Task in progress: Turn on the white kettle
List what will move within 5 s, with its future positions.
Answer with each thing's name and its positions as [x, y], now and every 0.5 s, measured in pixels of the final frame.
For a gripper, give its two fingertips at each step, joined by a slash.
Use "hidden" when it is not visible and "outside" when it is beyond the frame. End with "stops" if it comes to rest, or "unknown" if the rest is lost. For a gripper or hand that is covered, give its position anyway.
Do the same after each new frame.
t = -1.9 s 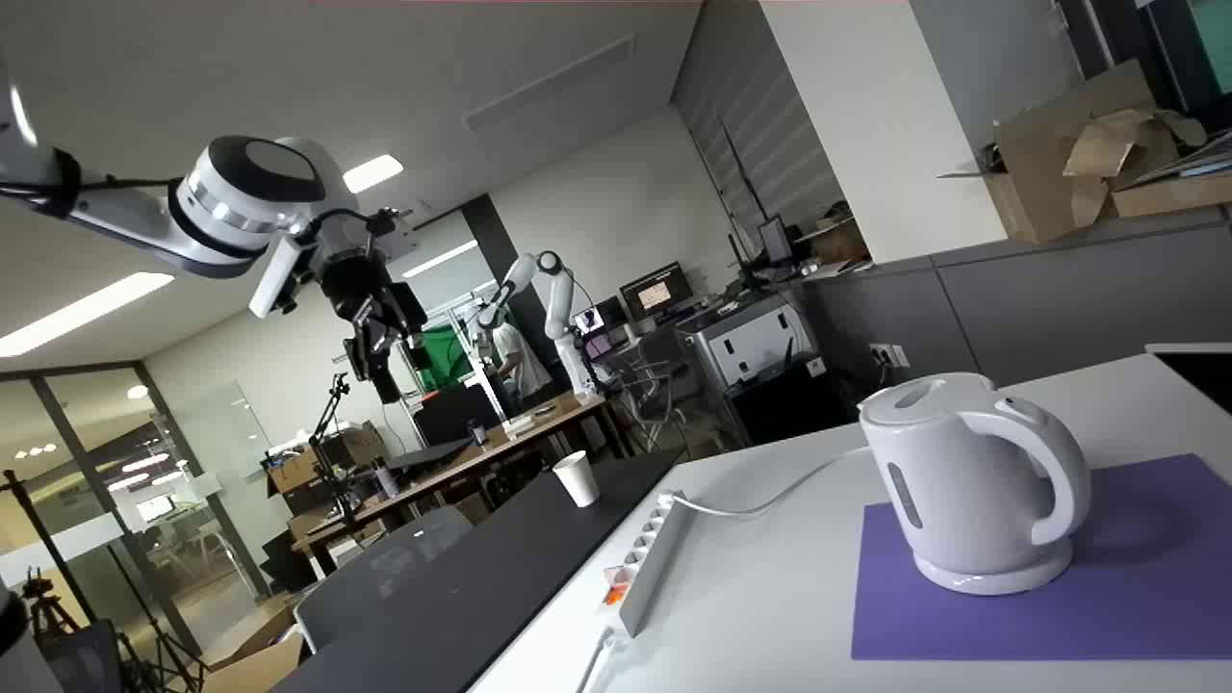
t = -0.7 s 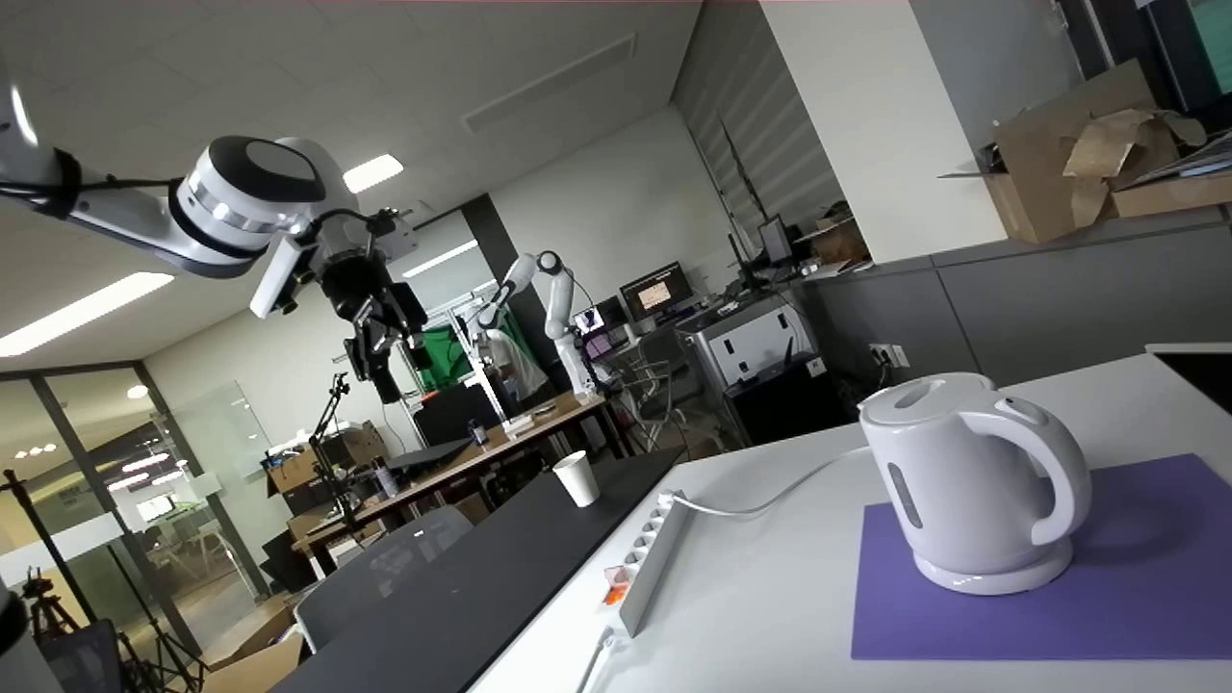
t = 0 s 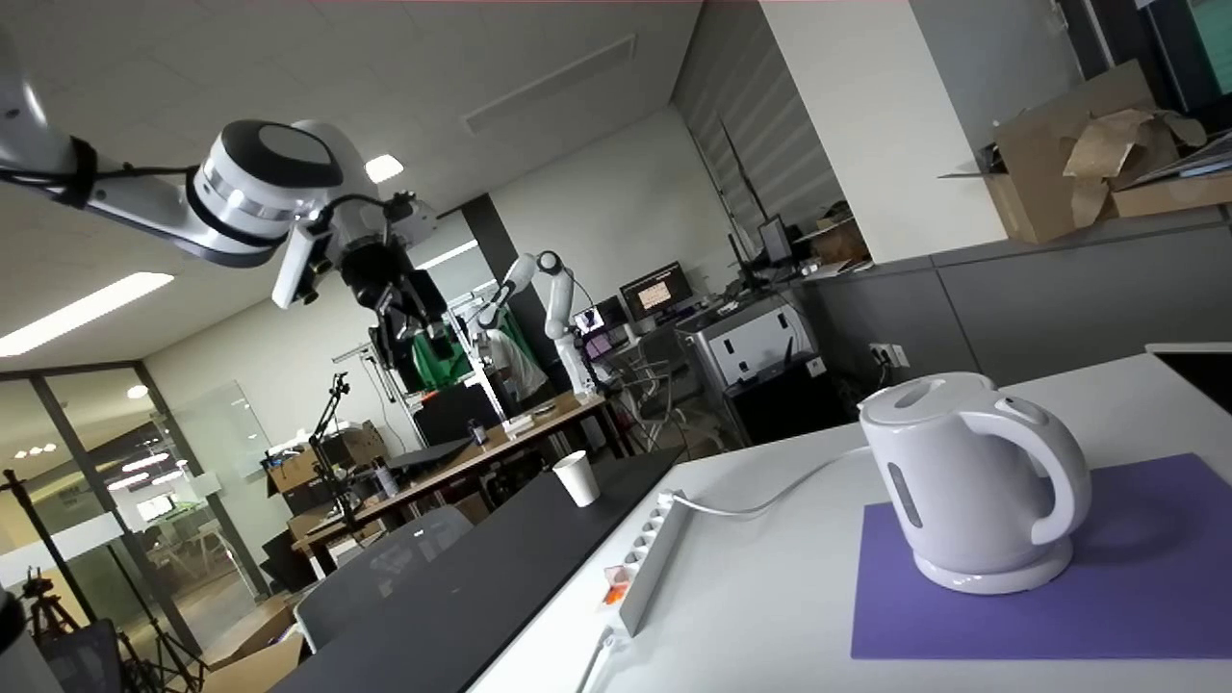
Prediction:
gripper: [445, 360]/[417, 390] [574, 300]/[551, 330] [749, 250]/[718, 272] [803, 217]/[765, 238] [803, 217]/[765, 238] [812, 221]/[773, 240] [933, 302]/[880, 303] [1036, 303]/[983, 319] [1093, 282]/[1042, 314] [1112, 329]/[1066, 365] [1074, 377]/[1036, 409]

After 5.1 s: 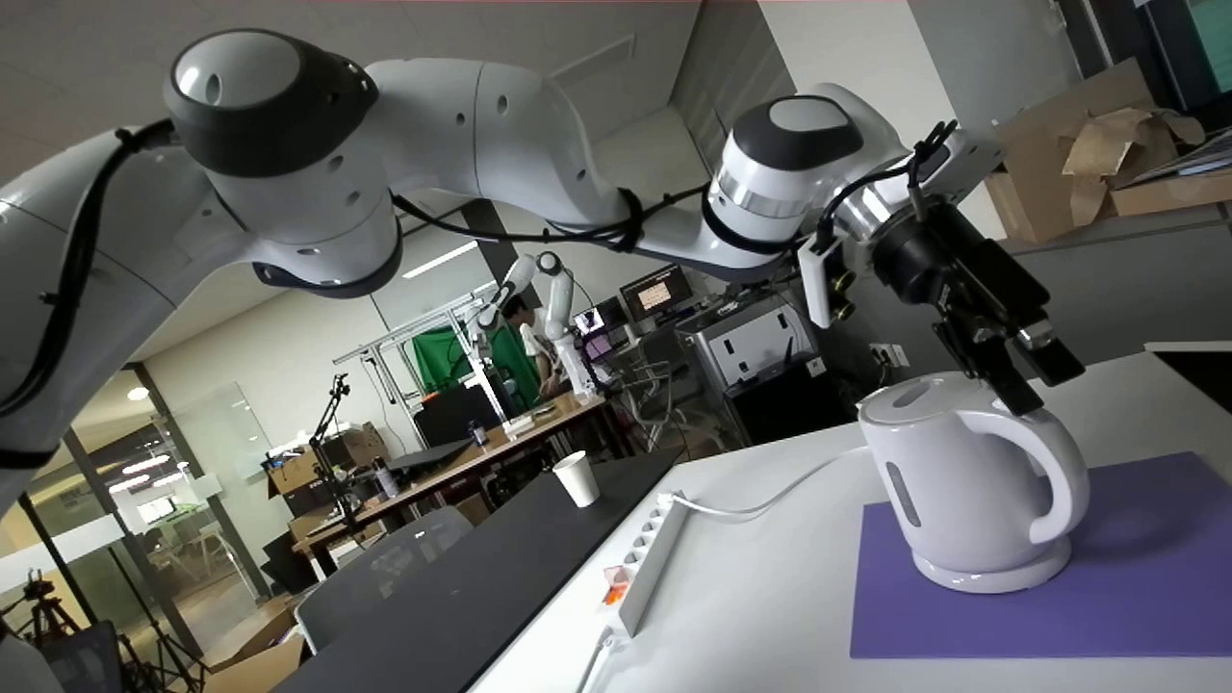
gripper: [1069, 378]/[1032, 409] [1077, 368]/[1030, 386] [1070, 366]/[1022, 380] [1059, 361]/[1012, 375] [1082, 343]/[1041, 353] [1081, 346]/[1068, 349] [1065, 348]/[1064, 348] [1056, 366]/[1055, 366] [1054, 373]/[1053, 373] [1038, 373]/[1038, 373] [1004, 364]/[1003, 364]

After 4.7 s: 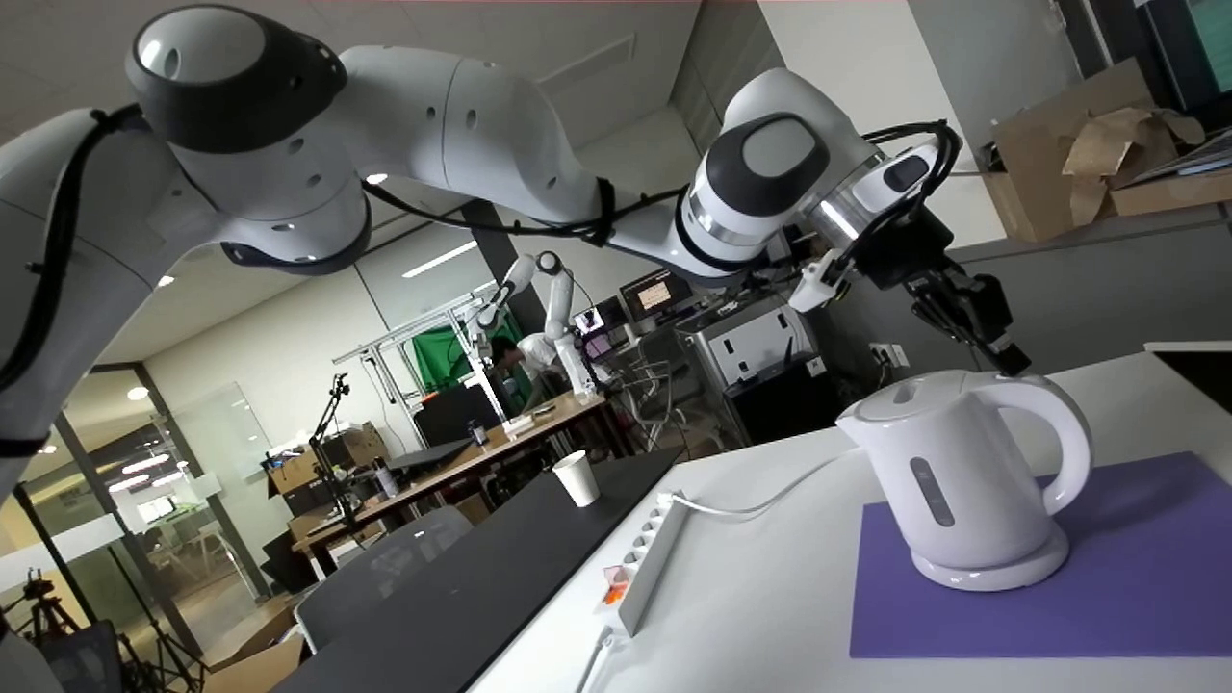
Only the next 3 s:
gripper: [1019, 368]/[1019, 368] [986, 364]/[985, 364] [954, 319]/[953, 320] [877, 284]/[859, 299] [792, 255]/[752, 303] [736, 277]/[686, 332] [739, 279]/[688, 335]

